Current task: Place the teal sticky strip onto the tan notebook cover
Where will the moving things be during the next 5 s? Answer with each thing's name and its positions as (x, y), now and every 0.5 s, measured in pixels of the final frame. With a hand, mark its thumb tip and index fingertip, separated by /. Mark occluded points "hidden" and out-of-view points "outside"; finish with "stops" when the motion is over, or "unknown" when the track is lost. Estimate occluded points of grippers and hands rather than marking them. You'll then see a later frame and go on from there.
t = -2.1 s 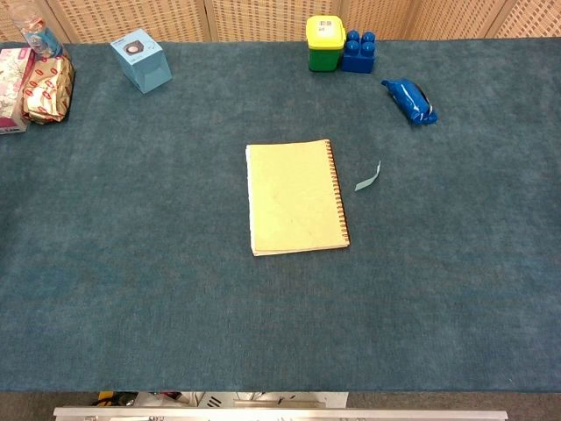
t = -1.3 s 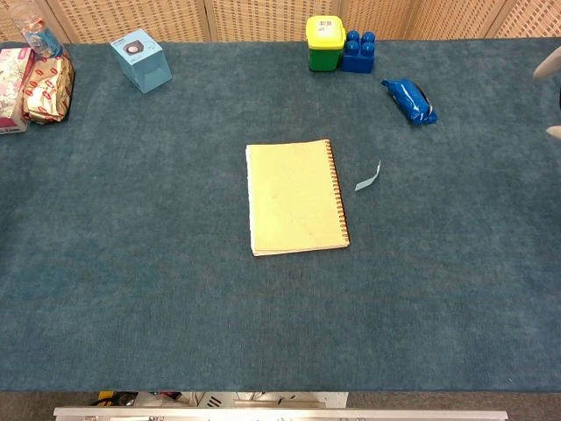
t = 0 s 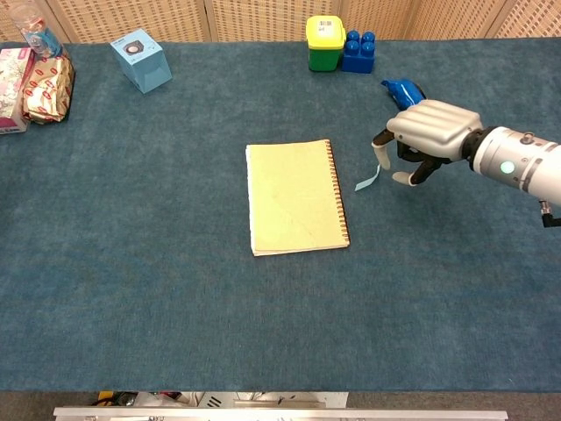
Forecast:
teal sticky strip: (370, 179) (370, 179) (370, 179) (363, 176) (345, 170) (300, 176) (279, 187) (281, 190) (286, 194) stops
right robot hand: (394, 176)/(387, 168) (376, 178)/(370, 170) (367, 183)/(361, 176) (360, 180)/(355, 175) (342, 175)/(340, 171) (298, 179)/(298, 175) (276, 190)/(277, 185) (279, 193)/(280, 189) (285, 198)/(285, 190) (294, 204)/(290, 188) (303, 207)/(296, 187)

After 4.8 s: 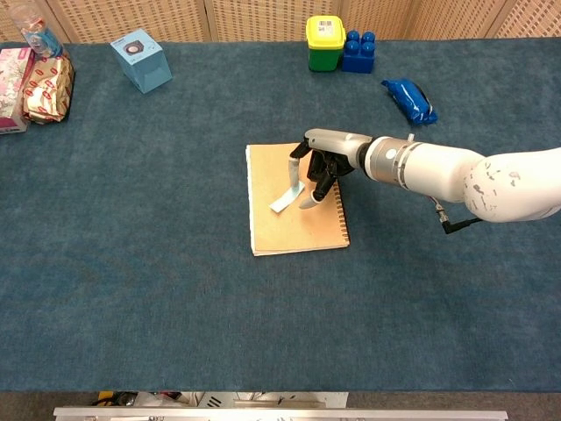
right robot hand: (301, 207)/(295, 186) (306, 208)/(299, 187) (307, 206)/(300, 187) (315, 209)/(306, 188) (314, 192)/(307, 170) (410, 88)/(392, 89) (460, 55)/(428, 76) (405, 113)/(374, 134) (339, 159)/(315, 176) (319, 171)/(297, 189) (323, 172)/(302, 189)
left robot hand: outside outside outside outside outside (32, 84)/(0, 162) (52, 84)/(0, 165) (51, 79)/(0, 165) (24, 75)/(0, 161) (13, 76)/(0, 161) (14, 79)/(0, 163)

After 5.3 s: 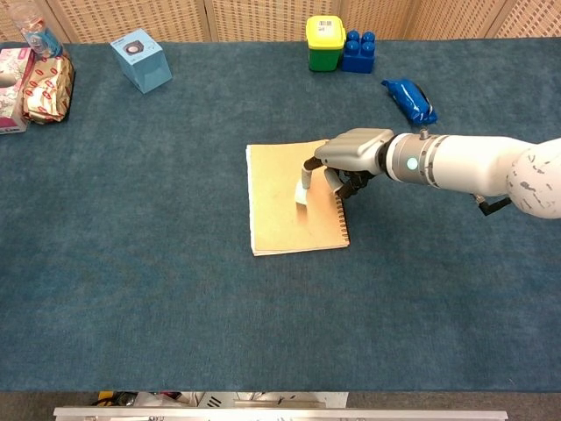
right robot hand: (327, 171)/(306, 188) (323, 168)/(303, 185) (321, 168)/(301, 183) (326, 167)/(305, 183) (329, 166)/(308, 183) (328, 168)/(307, 184) (325, 167)/(304, 183) (326, 170)/(305, 186) (341, 146)/(316, 160) (416, 115)/(396, 107) (511, 106)/(503, 68)

